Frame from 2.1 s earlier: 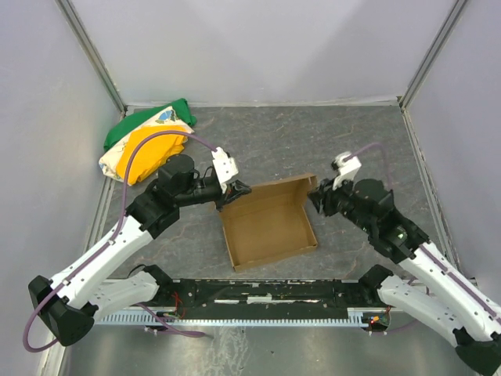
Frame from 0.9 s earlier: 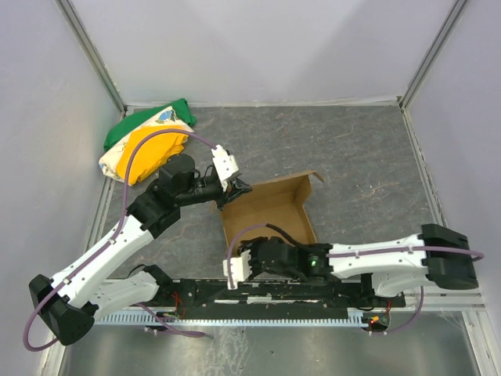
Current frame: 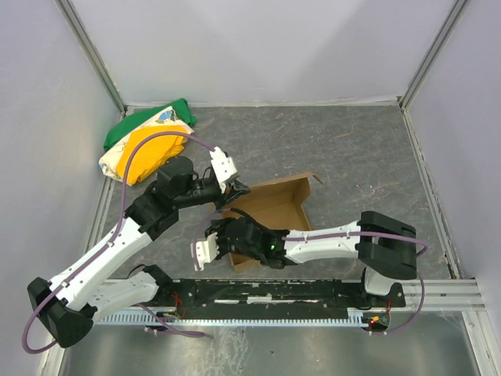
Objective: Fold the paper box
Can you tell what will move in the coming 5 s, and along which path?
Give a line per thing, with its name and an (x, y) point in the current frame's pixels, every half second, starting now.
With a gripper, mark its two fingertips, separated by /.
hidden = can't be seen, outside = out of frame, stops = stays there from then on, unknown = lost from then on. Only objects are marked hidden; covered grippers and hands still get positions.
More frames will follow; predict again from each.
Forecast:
brown cardboard box: (267, 221) (264, 210) (258, 205) (252, 204) (251, 204) (250, 204) (256, 201) (266, 190) (265, 182) stops
robot's left gripper: (250, 190)/(250, 190) (249, 196)/(249, 196) (247, 201)/(247, 201) (241, 211)/(247, 223) (214, 197)/(224, 196) (188, 233)/(194, 227) (201, 220)/(209, 216) (205, 183)/(213, 180) (181, 201)/(196, 195) (203, 189)/(219, 183) (213, 196)/(228, 193)
robot's right gripper: (213, 231)/(212, 221) (229, 236)/(228, 224) (268, 198)/(277, 186) (280, 150)/(294, 145) (281, 156)/(301, 158) (302, 173)/(310, 175) (297, 183)/(303, 185) (303, 189)/(309, 191) (317, 174)/(331, 177) (304, 191)/(327, 195) (310, 189)/(328, 193)

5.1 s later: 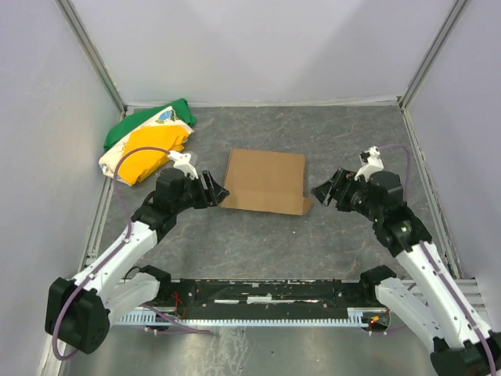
robot's left gripper: (213, 194)/(228, 192) (214, 196)/(232, 197) (213, 193)/(230, 193) (216, 201)/(233, 201) (217, 200)/(235, 200) (210, 187)/(232, 188) (211, 182)/(230, 181) (224, 191)/(241, 189) (231, 195)/(246, 193) (229, 204)/(244, 201) (230, 205)/(245, 203)
robot's right gripper: (311, 189)/(330, 193) (304, 213)/(328, 216) (293, 211)/(318, 210) (288, 211)/(312, 209) (281, 210)/(306, 208) (289, 203)/(315, 202) (284, 202)/(306, 202) (282, 202)/(304, 202) (287, 208)/(310, 208) (289, 210)/(313, 210) (290, 213)/(314, 213)

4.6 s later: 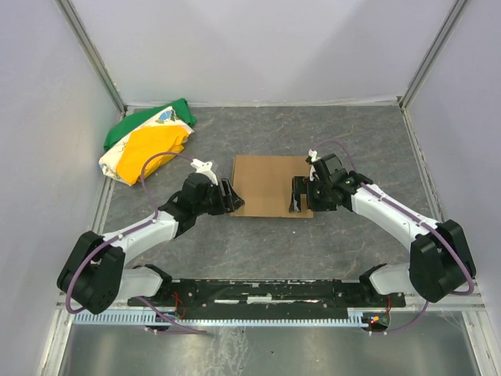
robot's left gripper: (229, 204)/(244, 202) (231, 206)/(246, 203) (233, 208)/(247, 205) (234, 209)/(249, 206) (234, 211)/(250, 208) (235, 211)/(250, 208) (233, 218)/(249, 216) stops
robot's right gripper: (290, 210)/(313, 210) (290, 213)/(313, 213) (290, 214)/(313, 214) (291, 215)/(315, 216) (291, 214)/(316, 215) (291, 215)/(316, 215) (290, 216)/(314, 217) (289, 218)/(313, 218) (290, 222)/(312, 222) (290, 217)/(312, 217) (288, 218)/(308, 218)

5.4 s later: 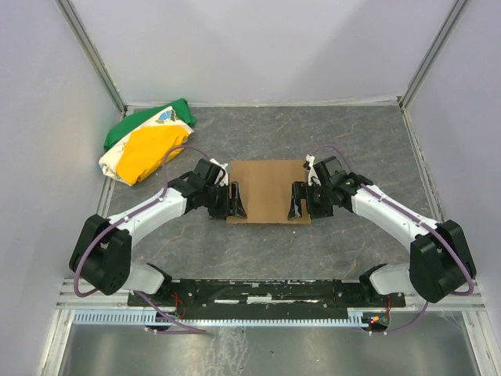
brown cardboard box: (268, 192) (268, 193) (268, 193) (268, 193) (268, 193) (268, 193) (268, 193) (267, 193) (269, 186) (269, 182) (269, 182)
robot's left gripper: (231, 219)/(246, 217) (227, 218)/(242, 217) (219, 220)/(234, 219) (217, 215)/(233, 215) (221, 222)/(230, 220) (196, 215)/(215, 213) (201, 210)/(222, 204) (213, 185)/(234, 178) (228, 174)/(248, 168) (214, 176)/(235, 168) (220, 212)/(239, 207)
robot's right gripper: (288, 218)/(309, 218) (291, 218)/(312, 217) (293, 214)/(315, 213) (295, 216)/(317, 215) (298, 222)/(319, 221) (298, 220)/(319, 218) (292, 206)/(315, 207) (281, 183)/(305, 185) (280, 176)/(304, 178) (293, 170)/(318, 172) (299, 211)/(322, 212)

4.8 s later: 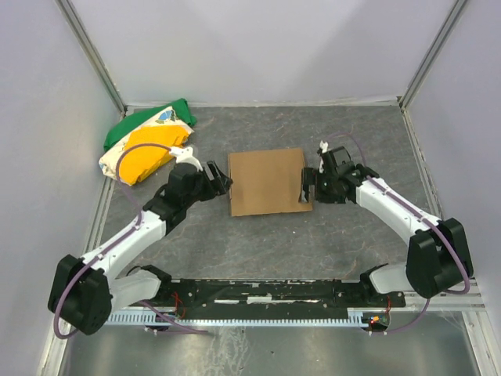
robot's left gripper: (213, 187)/(232, 181) (223, 215)/(242, 211) (228, 206)/(247, 202) (230, 210)/(249, 207) (228, 211)/(248, 208) (221, 212)/(242, 210) stops
robot's right gripper: (299, 199)/(324, 201) (295, 209)/(319, 210) (291, 206)/(313, 207) (288, 208)/(309, 209) (287, 208)/(308, 210) (287, 207)/(307, 209) (285, 206)/(305, 208) (288, 208)/(311, 209) (282, 208)/(302, 212) (285, 208)/(306, 212) (290, 208)/(311, 210)

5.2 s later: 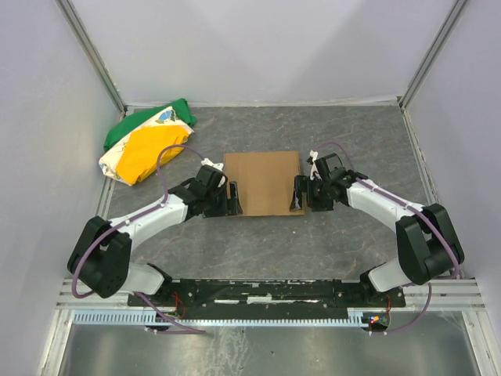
robot's left gripper: (221, 213)/(241, 212) (220, 214)/(240, 212) (222, 214)/(241, 213) (222, 214)/(241, 213) (218, 215)/(237, 214) (211, 216)/(231, 215) (203, 214)/(221, 213) (195, 227)/(213, 224) (202, 222)/(219, 219) (204, 220)/(220, 216) (202, 216)/(219, 212)
robot's right gripper: (290, 209)/(311, 210) (283, 213)/(302, 214) (281, 213)/(299, 215) (281, 213)/(299, 214) (283, 211)/(301, 213) (283, 211)/(302, 212) (287, 209)/(305, 210) (291, 213)/(311, 213) stops

